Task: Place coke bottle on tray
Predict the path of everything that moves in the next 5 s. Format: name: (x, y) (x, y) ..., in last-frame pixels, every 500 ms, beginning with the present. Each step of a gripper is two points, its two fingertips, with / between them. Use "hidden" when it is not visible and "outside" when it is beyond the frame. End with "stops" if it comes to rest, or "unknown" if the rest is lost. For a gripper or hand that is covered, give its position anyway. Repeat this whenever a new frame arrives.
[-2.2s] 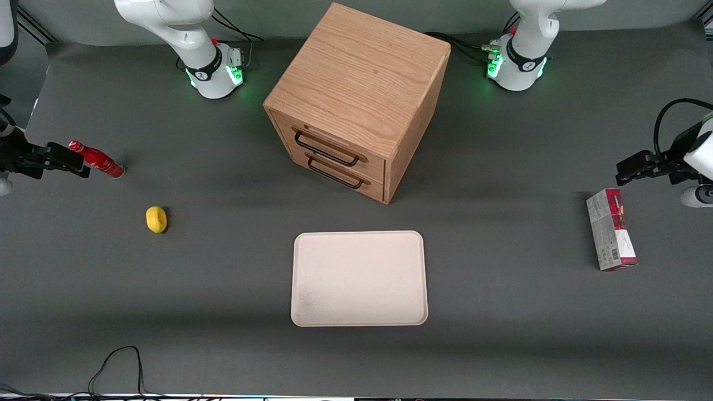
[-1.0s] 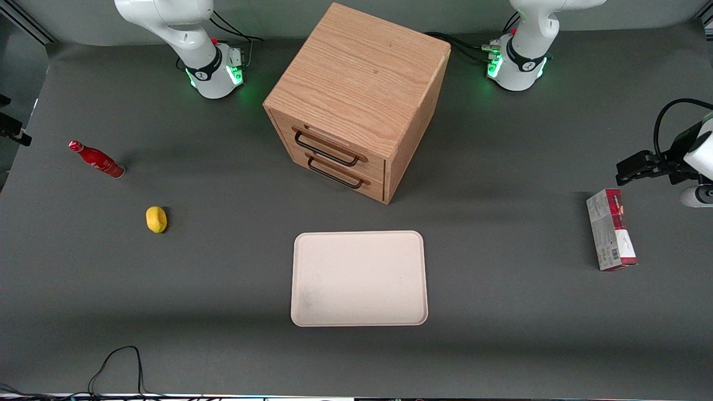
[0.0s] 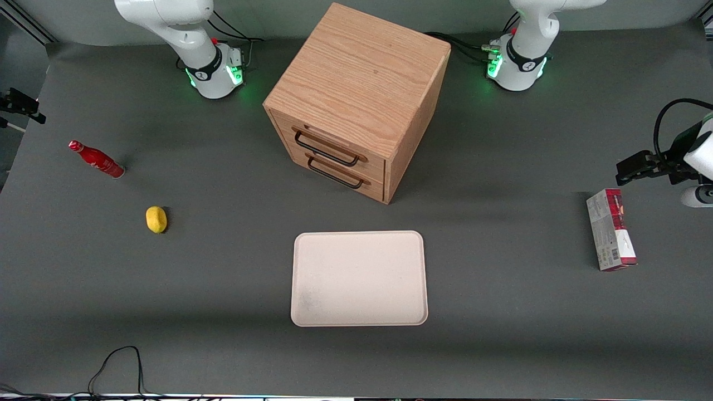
red coke bottle: (99, 160) (99, 160) (99, 160) (99, 160) (99, 160) (77, 158) (45, 154) (25, 155) (126, 207) (208, 247) (246, 256)
gripper: (9, 126)/(44, 122) (43, 141)/(73, 138) (61, 150)/(90, 147) (63, 150)/(92, 146) (76, 150)/(88, 148) (74, 149)/(84, 147) outside/(8, 133) outside (73, 206)/(90, 200) (191, 233)/(207, 228) (254, 239)/(268, 234)

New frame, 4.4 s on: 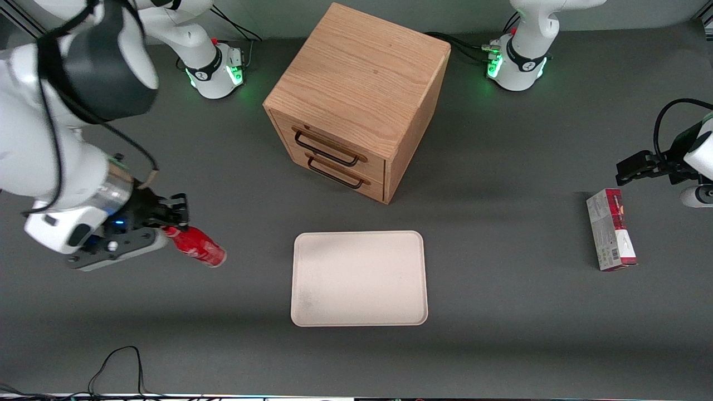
red coke bottle: (197, 244) (235, 253) (274, 262) (304, 273) (305, 282) stops
gripper: (170, 232)/(185, 227) (245, 235)/(259, 229) (277, 242)/(290, 237) (288, 264)/(299, 259) (293, 273)/(304, 269) (293, 277)/(304, 272) (283, 282)/(312, 270) (263, 267)/(300, 253) (190, 227)/(235, 216) (88, 205)/(134, 201) (48, 181)/(93, 178)

